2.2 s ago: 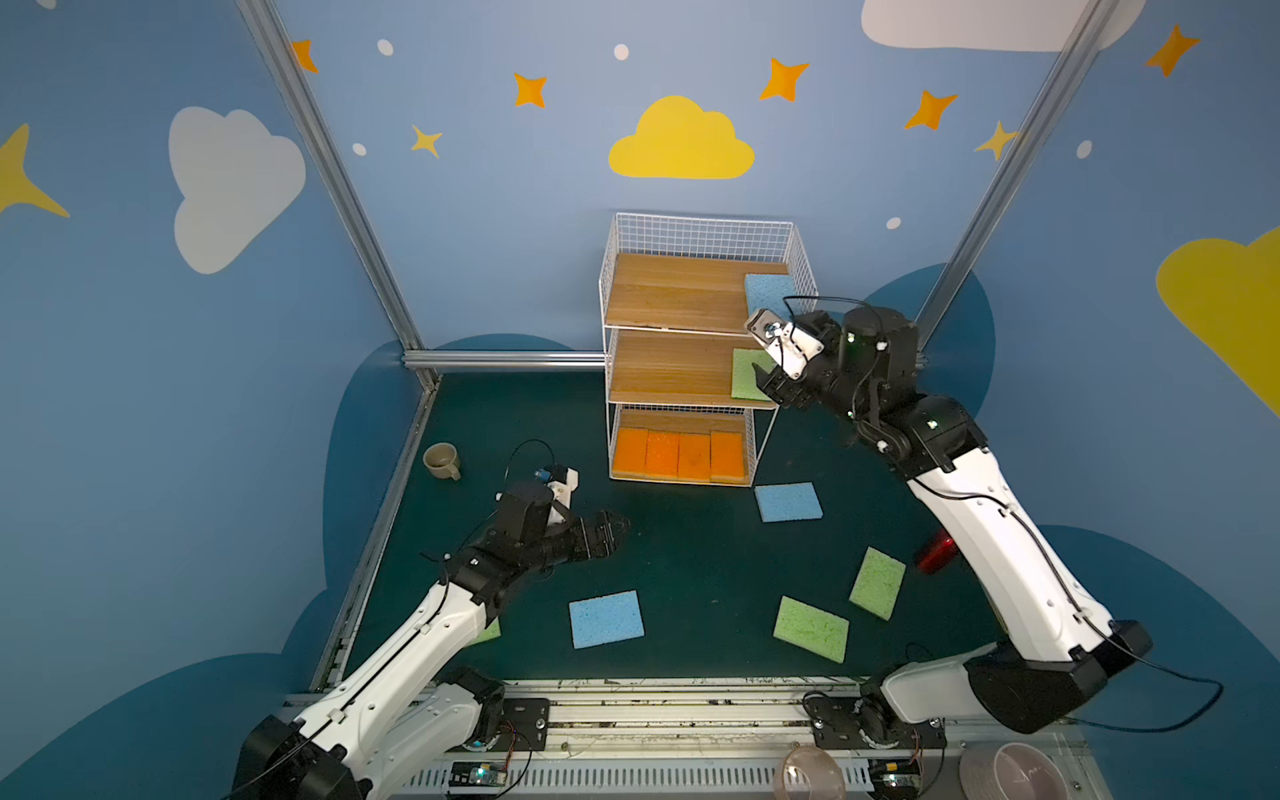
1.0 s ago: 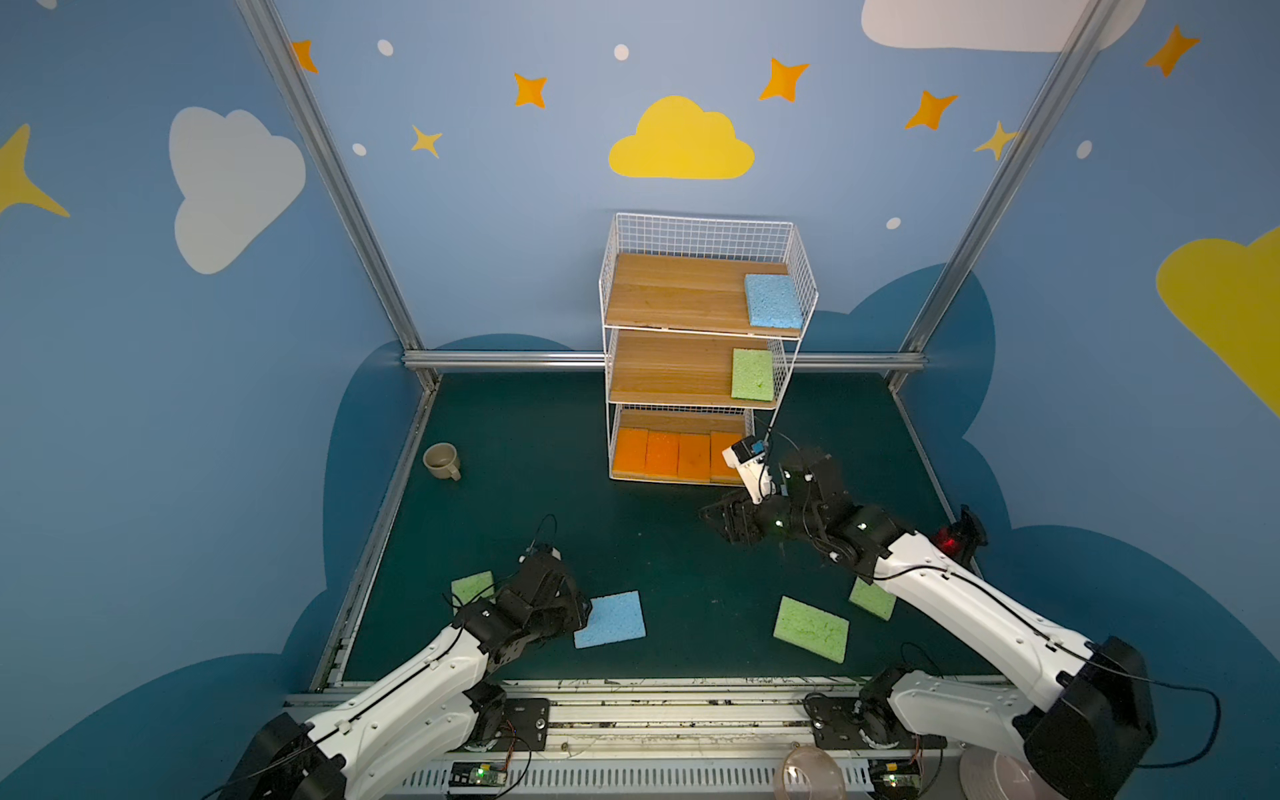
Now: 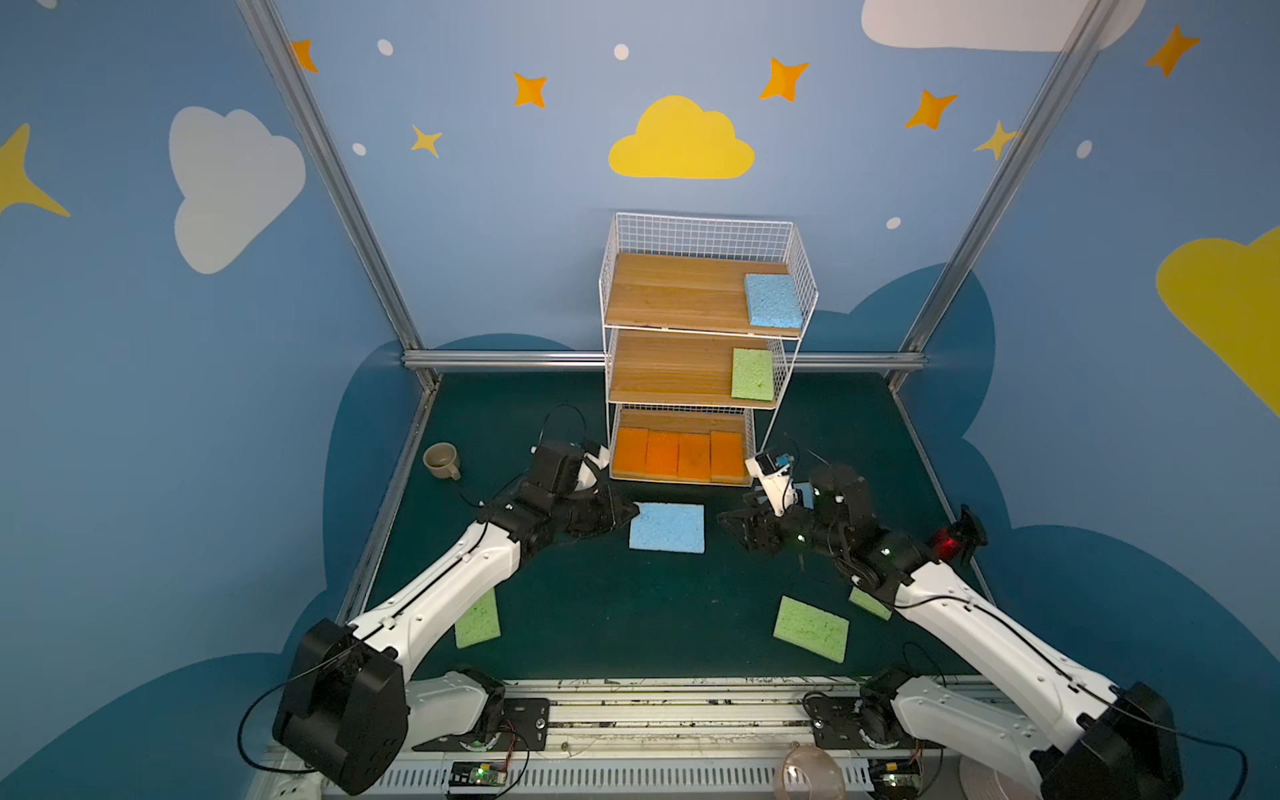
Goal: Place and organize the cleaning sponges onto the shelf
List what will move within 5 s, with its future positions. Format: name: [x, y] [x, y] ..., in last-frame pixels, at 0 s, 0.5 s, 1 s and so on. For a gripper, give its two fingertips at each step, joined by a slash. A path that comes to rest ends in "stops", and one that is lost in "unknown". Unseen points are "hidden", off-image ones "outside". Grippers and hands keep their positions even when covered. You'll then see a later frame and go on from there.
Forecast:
blue sponge: [666, 526] [662, 472] [648, 472] [647, 471] [646, 468] [646, 466] [665, 402] [684, 338] [688, 280] [720, 290] [734, 298]
robot's left gripper: [636, 512]/[636, 512] [635, 459]/[635, 459] [620, 450]/[620, 450] [620, 452]/[620, 452] [620, 449]/[620, 449] [621, 450]/[621, 450] [584, 461]/[620, 442] [554, 503]/[596, 488] [561, 535]/[605, 526] [567, 544]/[610, 538] [570, 546]/[613, 540]
robot's right gripper: [720, 516]/[743, 498] [717, 495]/[732, 468] [701, 498]/[711, 454] [686, 498]/[688, 459] [682, 492]/[682, 463] [680, 474]/[680, 468] [685, 468]/[685, 468] [713, 377]/[713, 377] [702, 293]/[702, 293] [724, 294]/[724, 294] [738, 328]/[738, 328]

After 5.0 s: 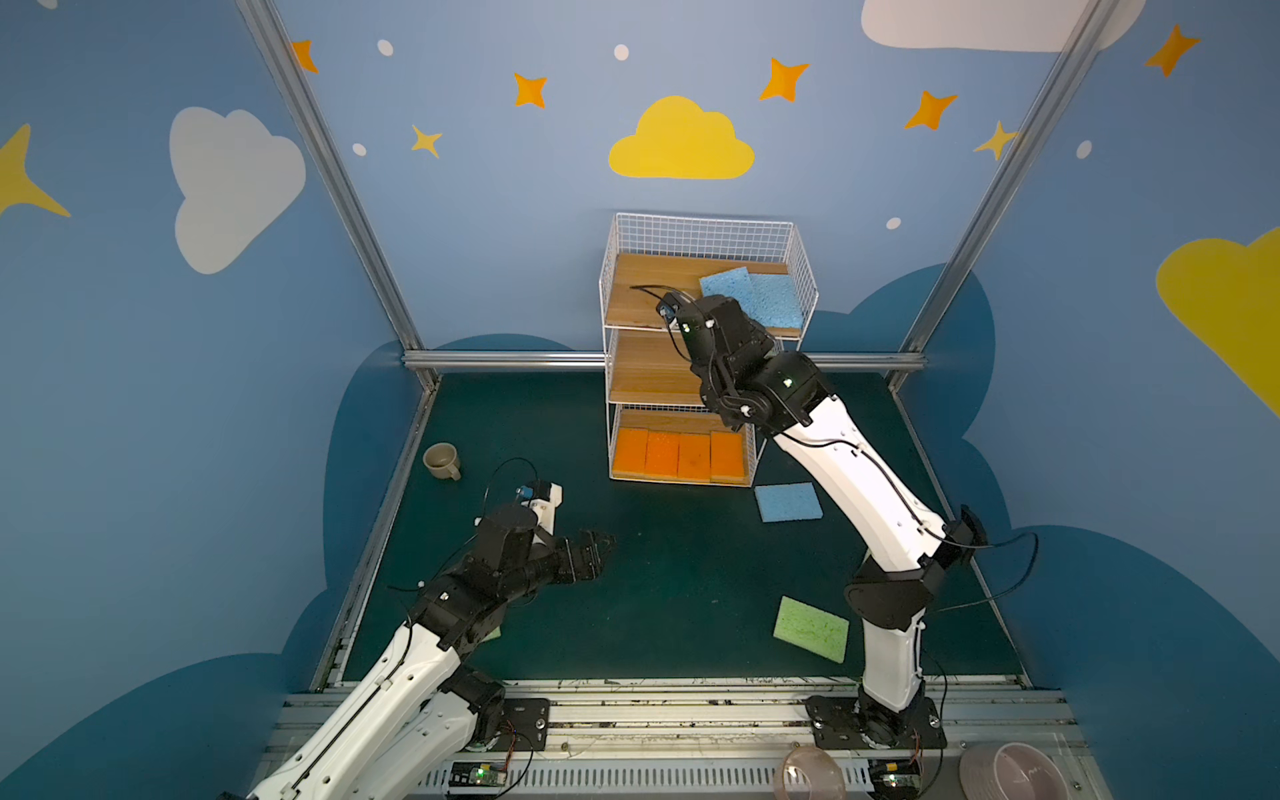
blue sponge: [734, 298] [728, 298] [710, 292] [698, 278] [718, 288] [721, 292] stops
robot's right gripper: [738, 328]/[738, 328] [732, 320]/[732, 320] [721, 303]/[721, 303] [707, 291]/[707, 291] [722, 304]/[722, 304] [724, 310]/[724, 310] [716, 313]/[717, 312] [723, 312]/[723, 312] [720, 316]/[735, 308] [712, 326]/[744, 310] [704, 350]/[743, 329]

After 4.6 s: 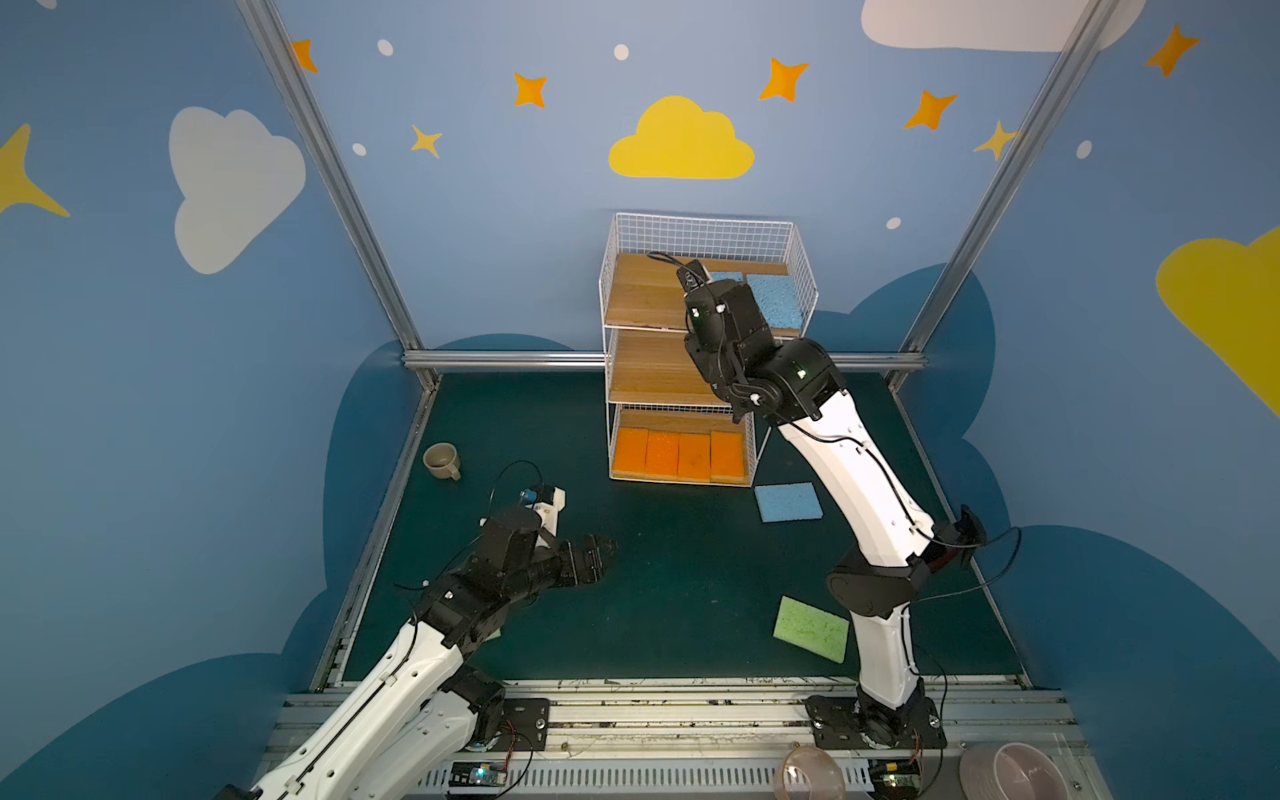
robot's left gripper: [572, 552]/[614, 545] [573, 543]/[616, 538] [596, 544]/[640, 542] [608, 545]/[652, 542] [619, 552]/[662, 548] [627, 546]/[668, 542] [657, 549]/[697, 550] [741, 581]/[769, 591] [725, 582]/[767, 594] [671, 564]/[712, 570] [654, 558]/[695, 560]
robot's right gripper: [710, 330]/[744, 312] [713, 363]/[753, 342] [814, 446]/[848, 445] [829, 486]/[848, 497] [819, 481]/[831, 492] [809, 493]/[821, 505] [815, 489]/[835, 507] [821, 500]/[840, 520] [821, 503]/[837, 521] [820, 488]/[833, 502] [805, 494]/[814, 503]

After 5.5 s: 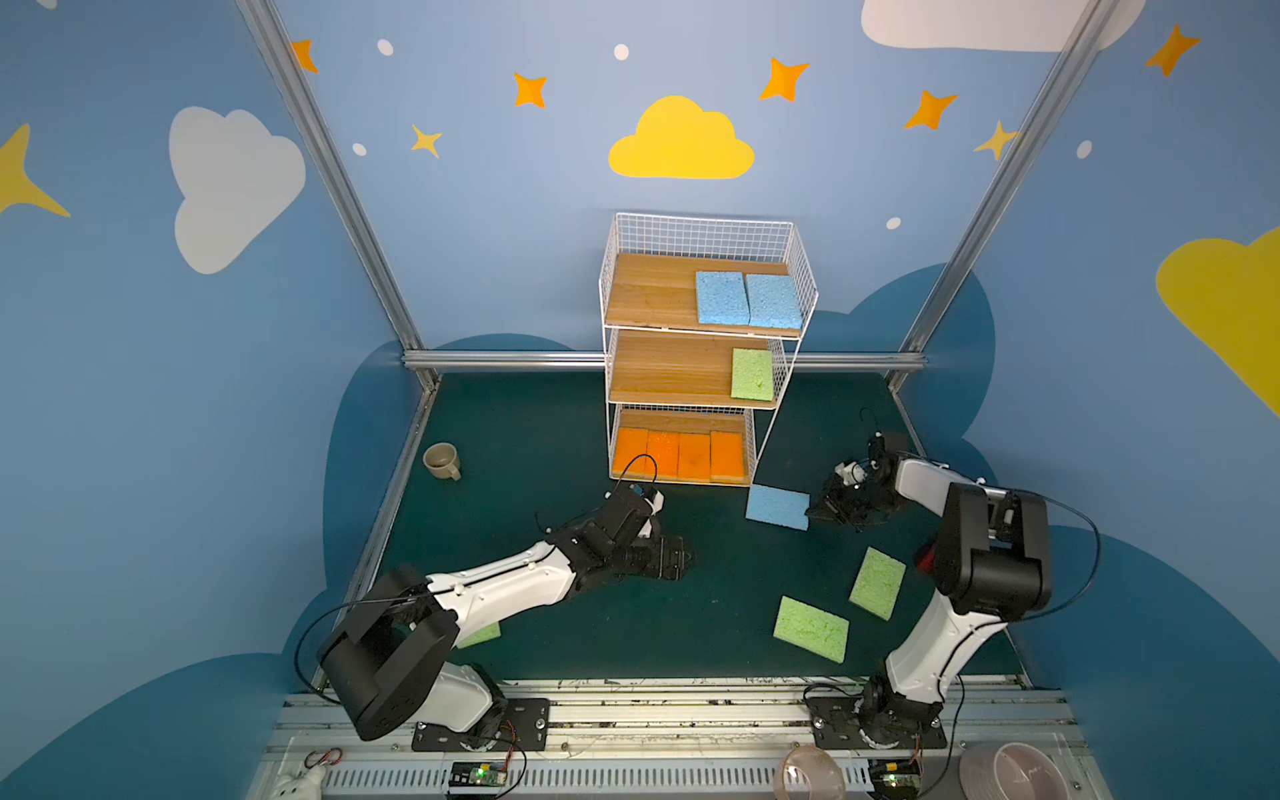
blue sponge: [778, 506] [776, 510] [776, 513] [768, 519] [757, 528] [748, 533] [691, 551] [675, 559] [680, 556] [695, 542] [698, 536]
robot's left gripper: [651, 555]/[692, 557] [646, 550]/[687, 552] [637, 558]/[678, 559] [634, 563]/[675, 563] [633, 558]/[674, 559] [627, 562]/[667, 562] [621, 562]/[652, 561] [630, 583]/[630, 583] [645, 589]/[645, 589] [665, 542]/[665, 542] [666, 540]/[669, 540]
robot's right gripper: [807, 512]/[807, 512] [780, 536]/[783, 539] [813, 492]/[813, 492] [794, 508]/[794, 508] [772, 521]/[772, 521] [778, 536]/[778, 536] [708, 560]/[708, 560] [701, 536]/[706, 540] [722, 523]/[726, 526] [742, 525]/[745, 527] [741, 540]/[743, 542]

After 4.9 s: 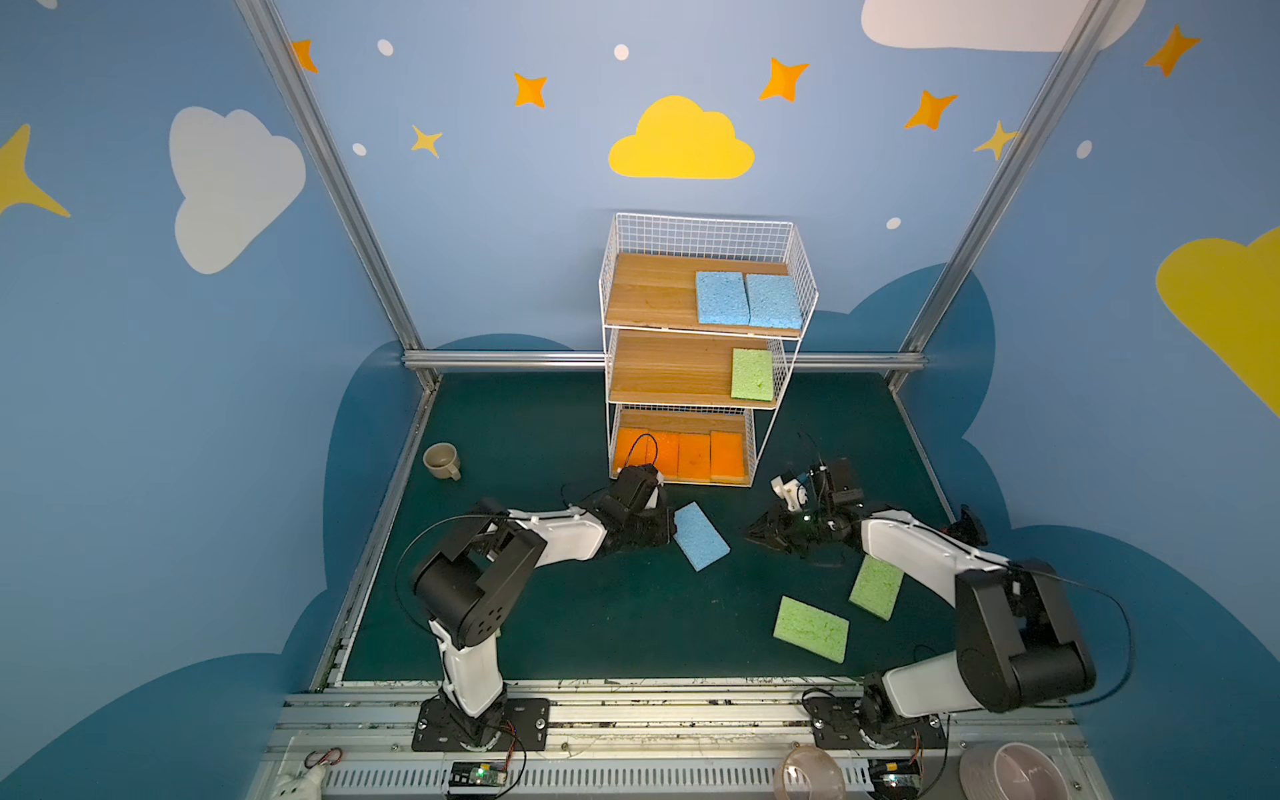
blue sponge: [698, 536] [696, 536] [680, 538] [676, 538] [676, 538] [676, 538] [679, 536] [687, 527] [705, 468] [698, 390] [692, 318]
robot's left gripper: [674, 530]/[674, 530] [634, 561]/[660, 559] [618, 565]/[645, 568] [648, 529]/[678, 565] [679, 548]/[683, 576] [672, 559]/[672, 584] [674, 553]/[674, 567] [686, 546]/[686, 546] [703, 501]/[703, 501] [697, 411]/[697, 411] [683, 350]/[683, 350]
robot's right gripper: [744, 533]/[747, 536] [730, 544]/[730, 544] [699, 553]/[699, 553] [725, 528]/[725, 529] [760, 534]/[760, 534] stops

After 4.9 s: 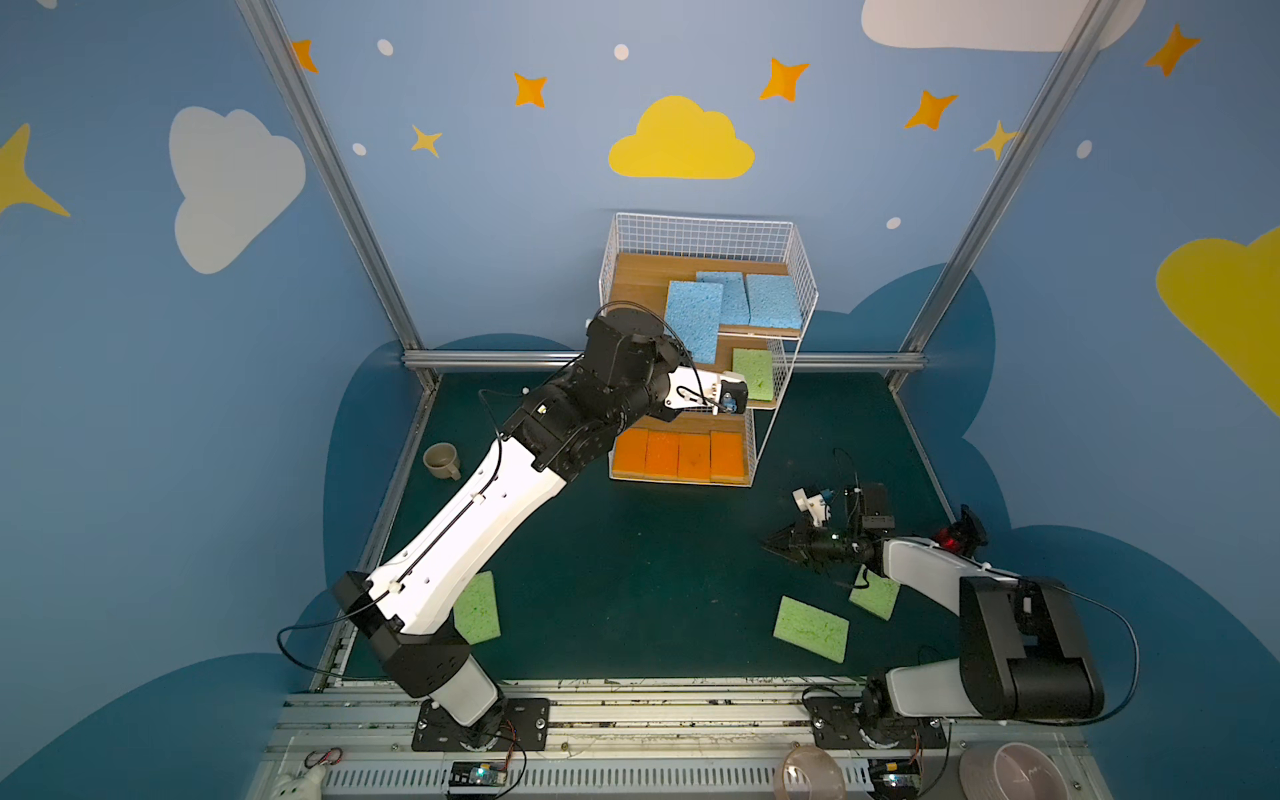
blue sponge: [692, 322] [691, 293] [684, 276] [674, 284] stops
robot's left gripper: [686, 354]/[686, 354] [692, 329]/[692, 329] [680, 307]/[680, 307] [669, 313]/[669, 313] [672, 302]/[671, 316] [672, 282]/[673, 317] [672, 304]/[670, 348] [673, 296]/[680, 336] [668, 271]/[681, 303] [670, 284]/[681, 316] [668, 291]/[678, 318]
robot's right gripper: [761, 542]/[761, 542] [755, 547]/[755, 547] [745, 562]/[745, 562] stops

